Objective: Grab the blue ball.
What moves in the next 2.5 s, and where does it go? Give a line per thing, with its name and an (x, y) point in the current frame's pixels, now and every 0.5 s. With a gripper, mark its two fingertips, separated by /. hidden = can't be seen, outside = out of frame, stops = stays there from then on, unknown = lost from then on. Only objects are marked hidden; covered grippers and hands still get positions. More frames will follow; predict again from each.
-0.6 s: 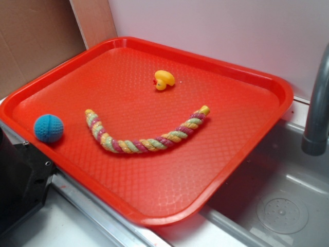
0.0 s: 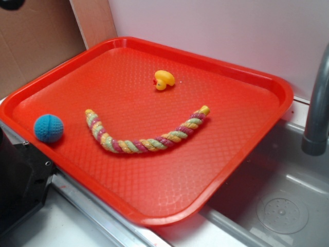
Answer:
blue ball: (49, 129) (49, 129) (49, 129) (50, 129) (53, 130) (52, 115)
robot's right gripper: outside/(19, 4) (4, 39)/(31, 49) (12, 91)/(42, 105) (33, 116)/(64, 131) (48, 128)/(67, 137) (51, 106)/(67, 113)

